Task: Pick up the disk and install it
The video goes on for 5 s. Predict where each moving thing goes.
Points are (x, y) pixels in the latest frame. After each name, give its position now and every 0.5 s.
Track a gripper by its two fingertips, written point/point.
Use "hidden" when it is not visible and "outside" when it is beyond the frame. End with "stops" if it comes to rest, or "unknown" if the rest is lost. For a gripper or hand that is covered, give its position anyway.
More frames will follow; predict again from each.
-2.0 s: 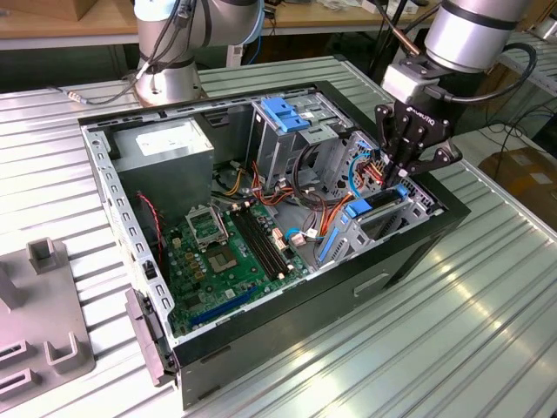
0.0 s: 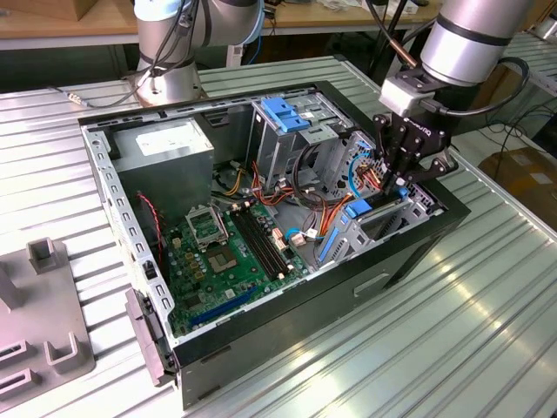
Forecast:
gripper: (387, 186)/(390, 189) (385, 184)/(392, 190) (387, 182)/(393, 188) (390, 185)/(390, 185) (390, 185)/(390, 185) (390, 185)/(390, 185) (391, 183)/(391, 183) (391, 183)/(391, 183) (391, 183)/(391, 183) (391, 183)/(391, 183) (395, 176)/(395, 177)

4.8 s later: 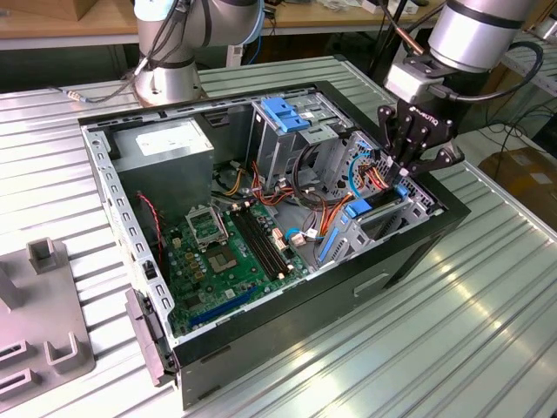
gripper: (393, 180)/(393, 180) (398, 171)/(399, 172) (400, 169)/(401, 169) (400, 168)/(400, 169) (403, 164)/(403, 164) (401, 163)/(402, 163) (393, 161)/(393, 161) (388, 158)/(389, 158) (381, 150)/(381, 151) (380, 148)/(380, 148) (375, 144)/(379, 146)

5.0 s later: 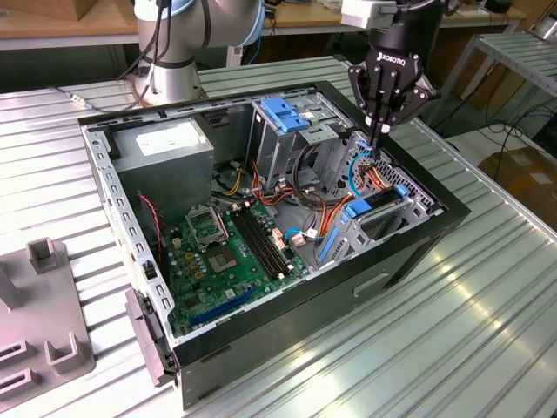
gripper: (375, 144)/(379, 146) (372, 148)/(381, 152) (371, 149)/(382, 155) (372, 148)/(383, 154) (373, 150)/(382, 154) (377, 154)/(378, 154) (378, 154)/(378, 154) (380, 156)/(383, 157) (381, 157)/(386, 159) (378, 161)/(385, 164) (379, 163)/(383, 165)

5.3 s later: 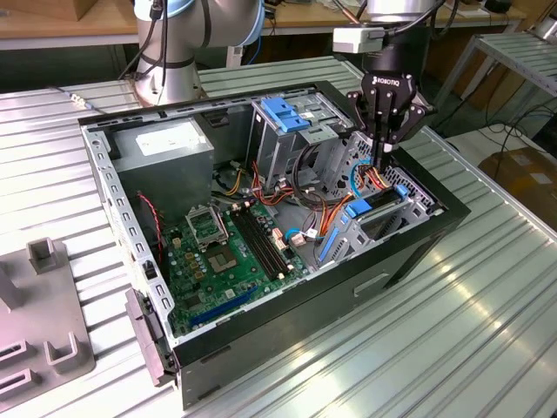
gripper: (379, 163)/(382, 165) (382, 167)/(385, 168) (380, 172)/(384, 173) (377, 174)/(381, 176) (379, 179)/(382, 181) (378, 181)/(381, 183) (372, 177)/(375, 179) (371, 179)/(374, 181) (374, 179)/(377, 181) (377, 183)/(380, 185) (378, 185)/(380, 188)

